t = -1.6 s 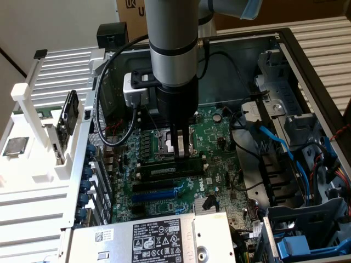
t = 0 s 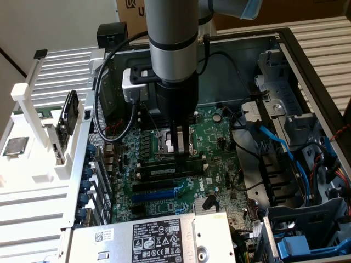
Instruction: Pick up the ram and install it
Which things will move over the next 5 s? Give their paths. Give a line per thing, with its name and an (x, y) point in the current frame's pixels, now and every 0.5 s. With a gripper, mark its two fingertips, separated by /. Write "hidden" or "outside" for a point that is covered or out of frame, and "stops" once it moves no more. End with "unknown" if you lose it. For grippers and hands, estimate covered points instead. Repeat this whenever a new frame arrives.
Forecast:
black robot gripper: (182, 169)/(181, 159) (181, 165)/(180, 155) (181, 162)/(179, 152) (180, 159)/(179, 149) (180, 158)/(179, 151) (180, 158)/(179, 152) (179, 158)/(178, 153) (177, 158)/(177, 154) (176, 159)/(176, 155) stops

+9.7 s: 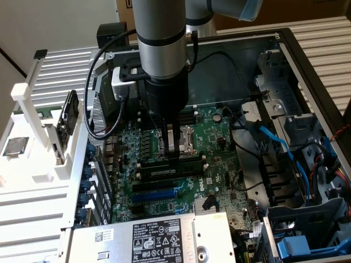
black robot gripper: (174, 164)/(173, 162) (174, 165)/(173, 162) (174, 165)/(173, 162) (174, 165)/(173, 163) (174, 164)/(173, 161) (174, 163)/(173, 160) (173, 161)/(173, 159) (173, 160)/(173, 157) stops

